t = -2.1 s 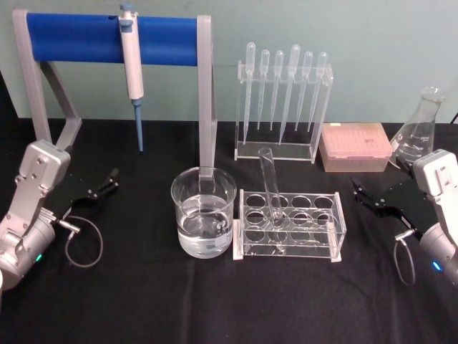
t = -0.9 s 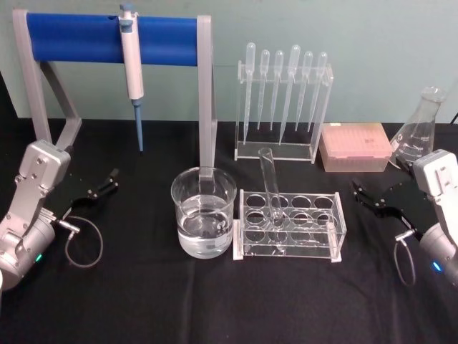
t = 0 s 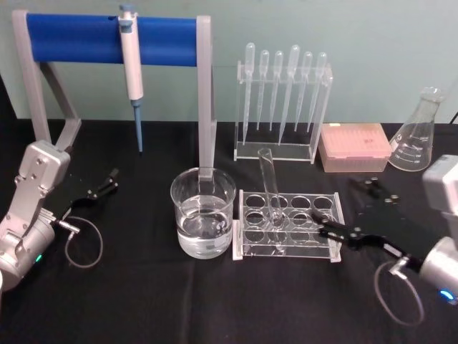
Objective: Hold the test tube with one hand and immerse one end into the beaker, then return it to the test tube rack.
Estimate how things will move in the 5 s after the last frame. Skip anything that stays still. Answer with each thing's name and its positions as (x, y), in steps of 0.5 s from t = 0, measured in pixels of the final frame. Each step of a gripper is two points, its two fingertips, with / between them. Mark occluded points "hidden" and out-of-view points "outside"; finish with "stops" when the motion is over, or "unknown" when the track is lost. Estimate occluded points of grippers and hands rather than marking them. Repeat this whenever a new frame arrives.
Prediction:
glass test tube: (273, 201) (273, 201) (273, 201) (274, 200) (280, 185) (288, 159) (289, 153) stops
robot's right gripper: (316, 216)/(352, 183) (262, 208)/(293, 176) (245, 195)/(274, 165) (250, 184)/(268, 167) (264, 164)/(272, 158) (281, 124)/(289, 118) (275, 127)/(284, 121) stops

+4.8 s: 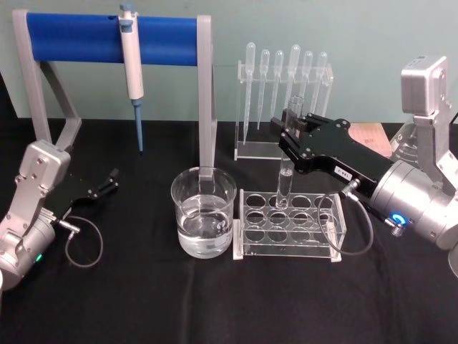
glass test tube: (289, 153) (289, 153) (289, 153) (289, 153) (289, 153) (289, 153) (289, 153) (275, 142) (234, 130) (210, 151) (206, 183)
robot's right gripper: (275, 128)/(284, 121) (275, 128)/(284, 121) (275, 128)/(284, 121) (275, 128)/(284, 121) (275, 127)/(284, 121) (275, 128)/(284, 121) (275, 128)/(284, 121) (269, 121)/(278, 115) (214, 100)/(223, 93) (188, 124)/(197, 117) (190, 161)/(198, 154)

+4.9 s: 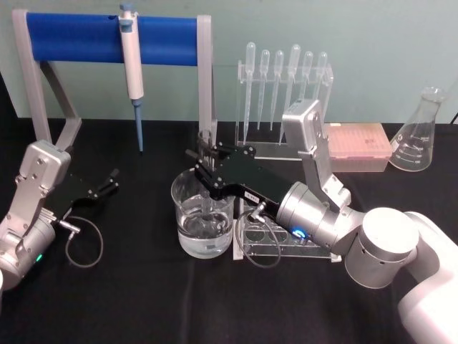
glass test tube: (206, 182) (205, 187) (204, 193) stops
robot's right gripper: (190, 157)/(198, 150) (188, 170)/(196, 163) stops

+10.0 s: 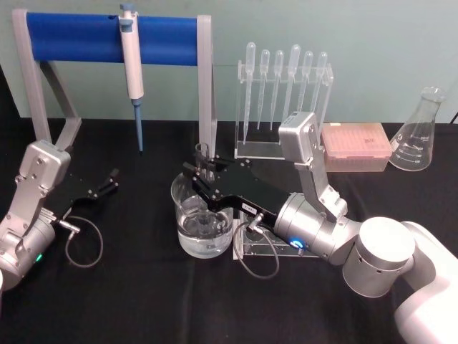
glass test tube: (204, 193) (204, 193) (204, 193) (204, 193) (204, 193) (206, 170) (232, 125) (267, 138) (287, 162) (284, 176) (280, 190)
robot's right gripper: (187, 171)/(195, 164) (187, 171)/(195, 164) (187, 171)/(195, 164) (187, 171)/(195, 164) (187, 171)/(195, 164) (188, 151)/(196, 144) (214, 90)/(223, 82) (274, 107)/(284, 100) (273, 141)/(282, 134) (269, 154)/(278, 147) (262, 169)/(270, 162)

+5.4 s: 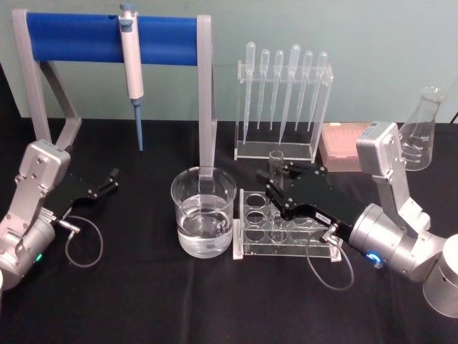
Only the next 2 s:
robot's right gripper: (261, 178)/(269, 170) (260, 190)/(279, 172) (318, 197)/(355, 173) (354, 188)/(396, 172) (352, 190)/(394, 173)

